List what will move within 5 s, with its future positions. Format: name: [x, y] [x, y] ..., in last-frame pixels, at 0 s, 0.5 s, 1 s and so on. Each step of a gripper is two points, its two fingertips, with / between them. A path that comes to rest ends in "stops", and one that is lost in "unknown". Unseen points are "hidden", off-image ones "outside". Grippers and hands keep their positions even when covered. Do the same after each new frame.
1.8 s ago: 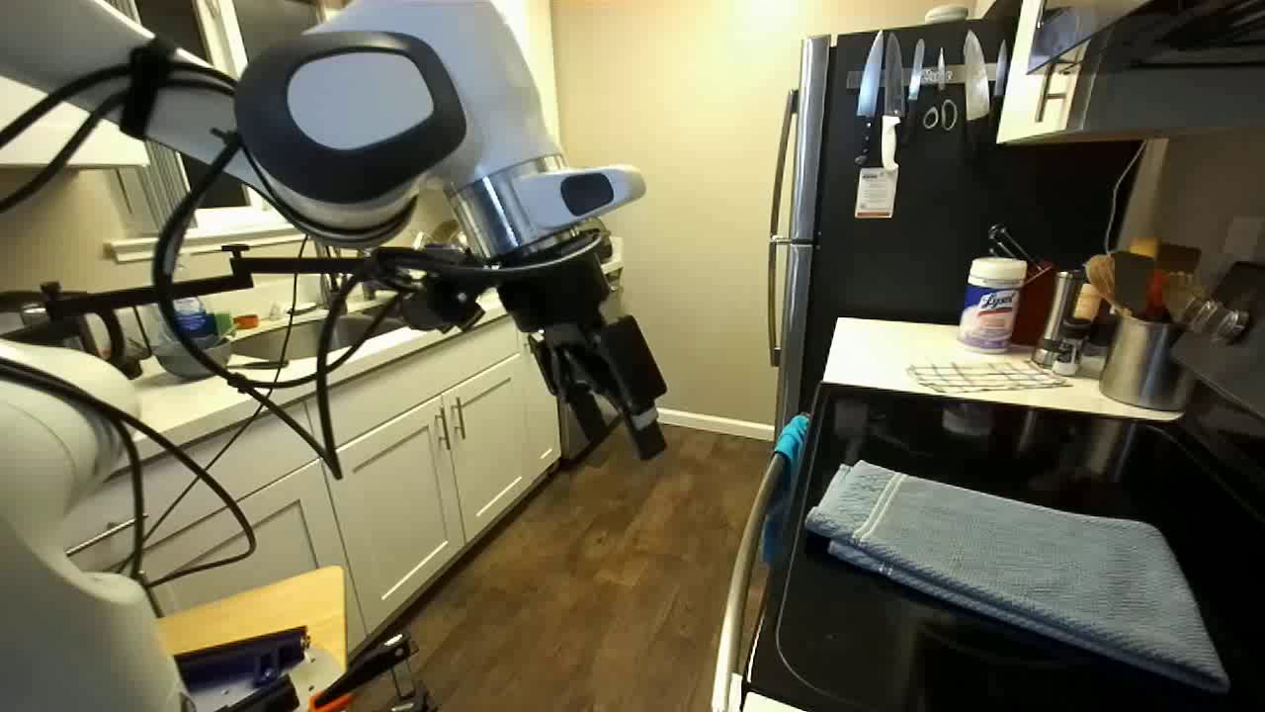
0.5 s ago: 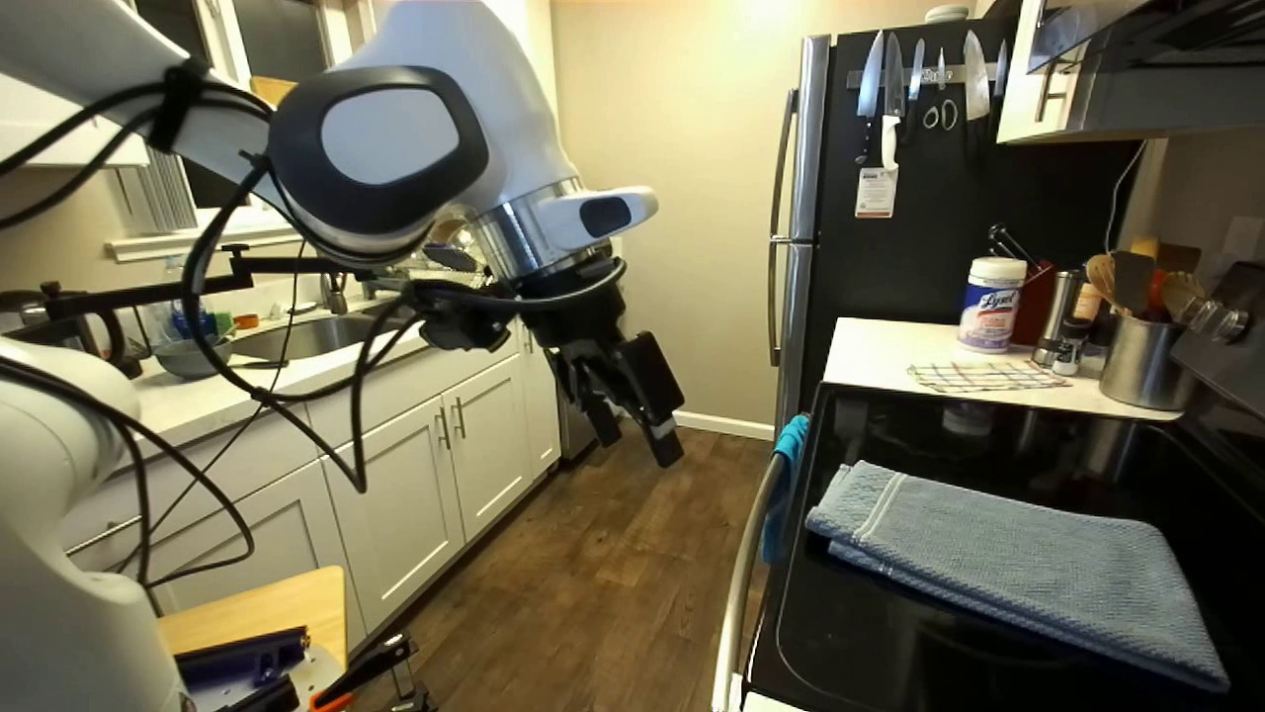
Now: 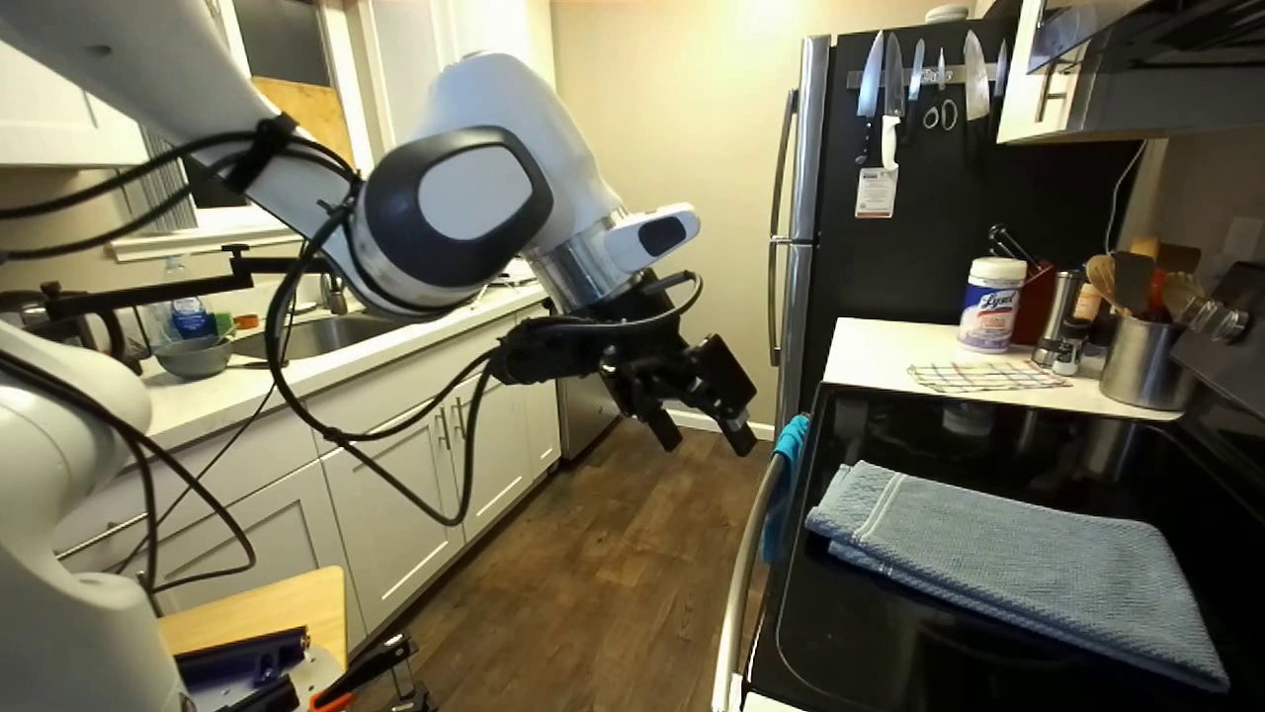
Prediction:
gripper: [743, 450]/[677, 446] [796, 478]/[724, 482] [810, 483]/[740, 487] [810, 482]/[740, 487] [820, 483]/[750, 485] [822, 417]/[766, 423] [798, 396]/[751, 405] [829, 427]/[783, 434] [836, 461]/[790, 467] [843, 485]/[796, 491] [853, 488]/[805, 493]

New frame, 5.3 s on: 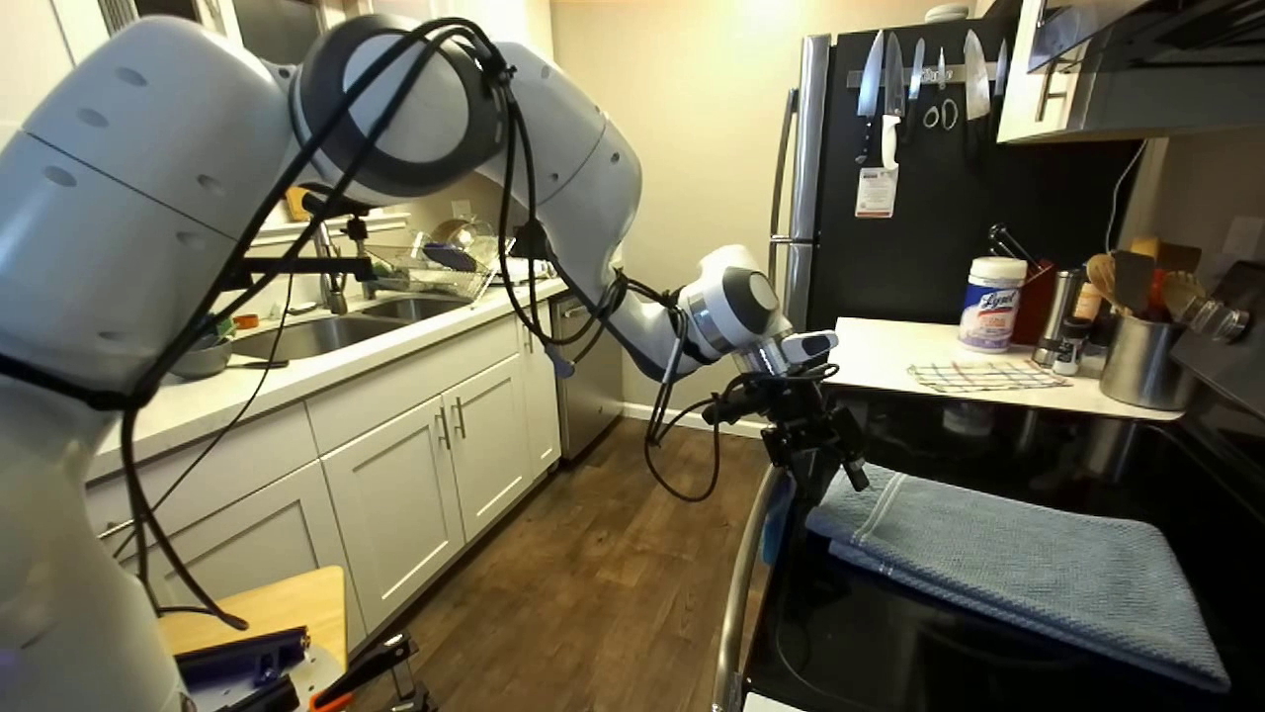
gripper: [861, 488]/[812, 492] [873, 494]/[823, 496] [871, 496]/[820, 496] [864, 480]/[809, 485] [867, 480]/[809, 488] [878, 503]/[818, 506] [891, 522]/[829, 522] [905, 529]/[841, 530] [926, 518]/[861, 528] [925, 521]/[878, 529] [905, 524]/[890, 527]

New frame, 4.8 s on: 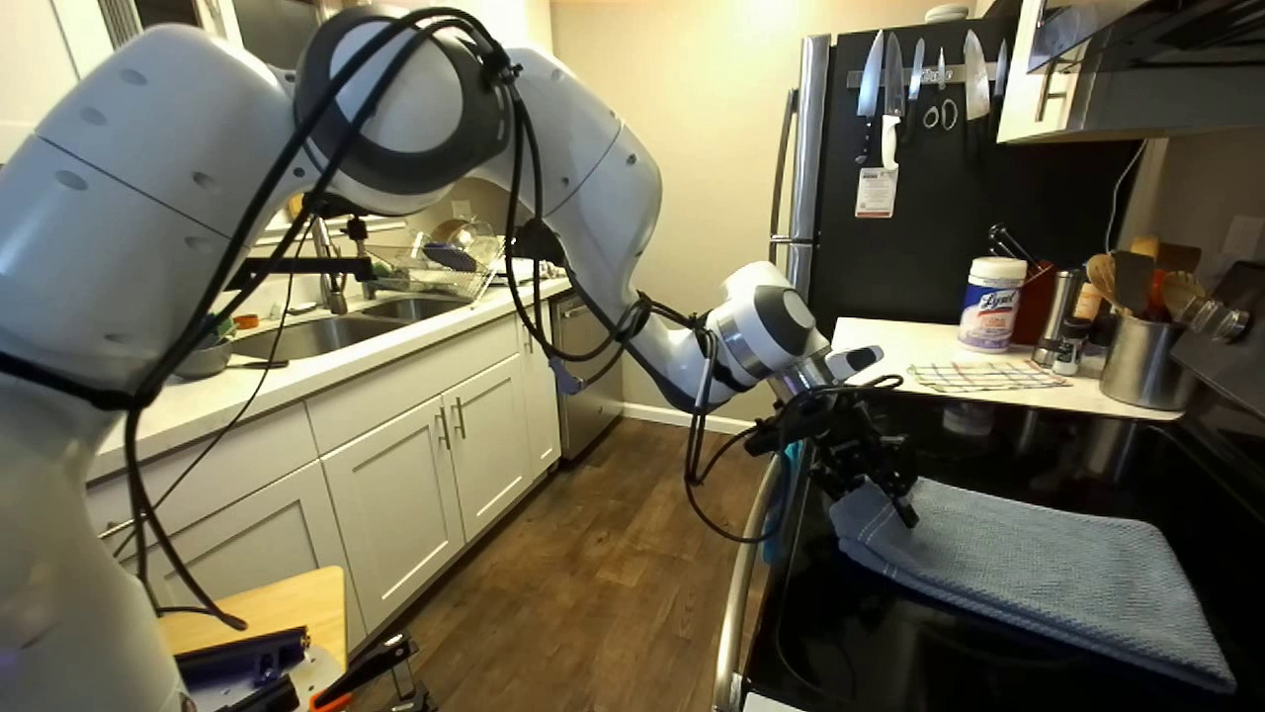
folded grey-blue towel: [1032, 562] [1028, 560] [1000, 550] [970, 541] [941, 532] [919, 533] [911, 536] stops
gripper: [914, 523]/[886, 529] [897, 523]/[889, 525] [890, 507]/[882, 509] [887, 436]/[879, 438] [850, 446]/[843, 448] [814, 482]/[799, 484] [812, 478]/[773, 483] [808, 470]/[758, 476] [791, 479]/[742, 486] [805, 460]/[760, 483] [793, 459]/[753, 485]

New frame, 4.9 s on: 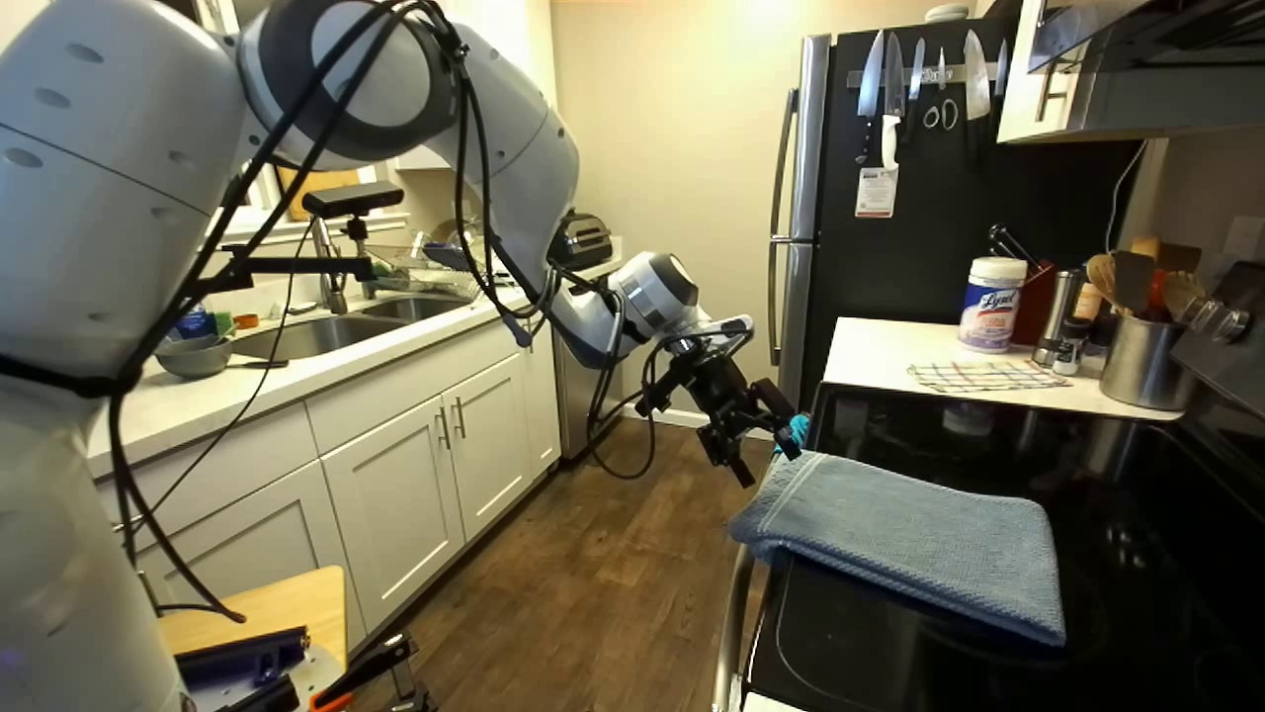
gripper: [795, 458]/[754, 484] [783, 469]/[748, 498] [772, 476]/[741, 506] [776, 476]/[747, 509] [788, 483]/[760, 519] [794, 486]/[767, 523] [797, 469]/[771, 505] [798, 443]/[774, 479] [802, 427]/[778, 464] [797, 431]/[771, 467] [778, 447]/[750, 479]

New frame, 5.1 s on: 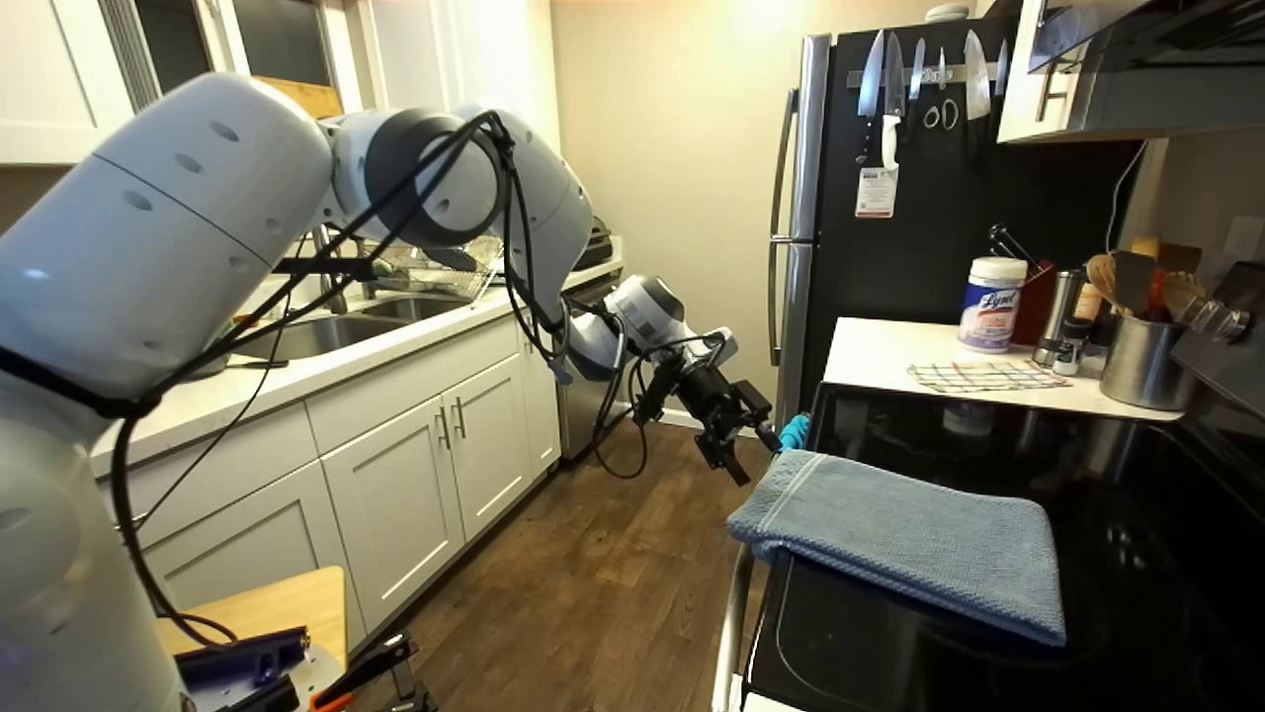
gripper: [777, 449]/[749, 481] [781, 483]/[752, 515] [788, 502]/[758, 535] [794, 503]/[764, 537] [800, 503]/[770, 538] [802, 505]/[772, 540] [801, 516]/[771, 551] [806, 507]/[776, 543] [802, 455]/[774, 492] [801, 435]/[773, 472] [821, 429]/[793, 467]

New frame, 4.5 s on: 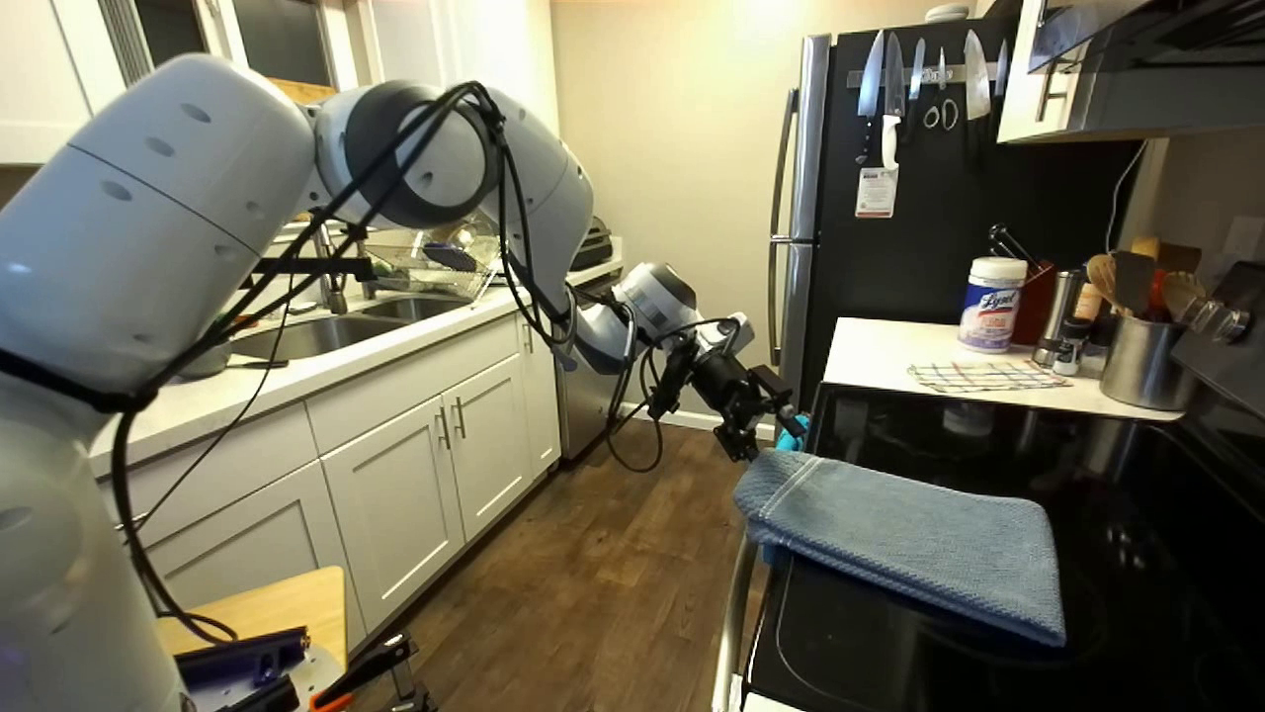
gripper: [800, 435]/[773, 472] [820, 430]/[792, 468] [831, 425]/[803, 464] [832, 428]/[803, 466] [847, 434]/[817, 472] [849, 438]/[818, 477] [848, 442]/[817, 480] [811, 451]/[780, 484] [807, 452]/[776, 484] [806, 465]/[786, 483] [799, 475]/[796, 478]

